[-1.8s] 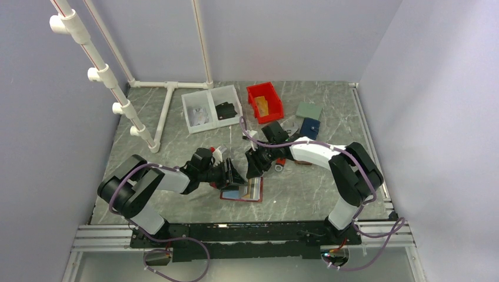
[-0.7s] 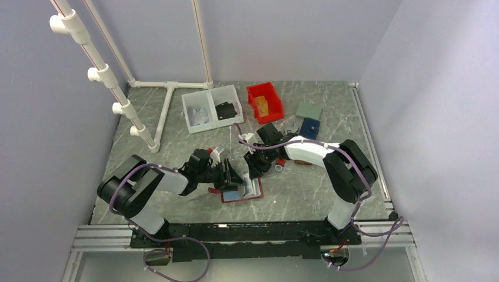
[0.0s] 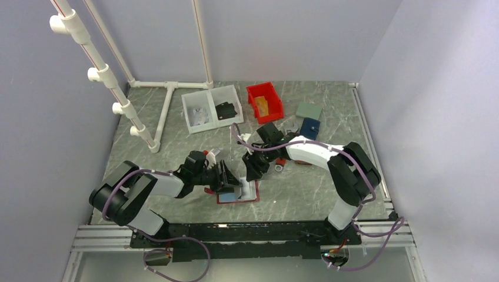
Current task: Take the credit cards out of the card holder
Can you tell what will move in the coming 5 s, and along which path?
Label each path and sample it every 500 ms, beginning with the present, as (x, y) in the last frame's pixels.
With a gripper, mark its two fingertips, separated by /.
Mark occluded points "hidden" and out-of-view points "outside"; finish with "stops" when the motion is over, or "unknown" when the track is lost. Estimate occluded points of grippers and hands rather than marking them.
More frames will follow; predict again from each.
red card holder: (238, 191) (238, 191) (238, 191) (238, 191) (238, 190) (236, 187) (232, 179) stops
left gripper: (234, 190)/(242, 184) (234, 191)/(243, 183) (234, 191)/(244, 183) (231, 191)/(239, 185) (228, 191)/(233, 187) (226, 188)/(230, 186) (227, 183)/(230, 180) (229, 181)/(232, 179) (230, 179)/(233, 177) (225, 178)/(228, 176) (223, 180)/(226, 177)
right gripper: (247, 180)/(251, 180) (244, 180)/(248, 181) (240, 180)/(244, 182) (239, 182)/(243, 183) (238, 183)/(242, 184) (238, 183)/(241, 183) stops

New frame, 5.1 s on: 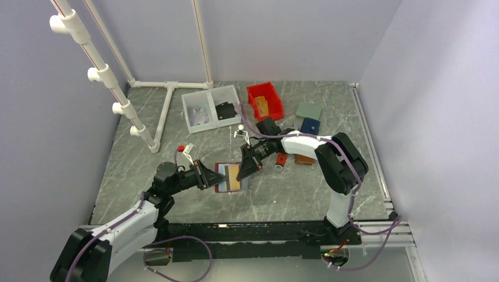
red card holder: (232, 177) (228, 177) (221, 191) stops
gold credit card with black stripe: (233, 177) (236, 177) (248, 164) (270, 115) (269, 103) (264, 105) stops
left gripper: (223, 180)/(226, 178) (222, 180)/(225, 178) (216, 188)/(219, 186) (208, 192)/(211, 190) (207, 192)/(210, 190) (207, 192)/(210, 190) (207, 191)/(210, 189) (200, 182)/(211, 174) (202, 168)/(212, 161) (202, 158)/(211, 150) (204, 161)/(213, 153)
right gripper: (236, 180)/(239, 180) (240, 179)/(243, 179) (252, 167)/(254, 168) (274, 118)/(276, 119) (271, 106)/(273, 107) (270, 100)/(275, 103) (272, 98)/(279, 103) (278, 127)/(292, 136) (299, 129)/(314, 143) (309, 124)/(323, 141) (315, 122)/(328, 140)

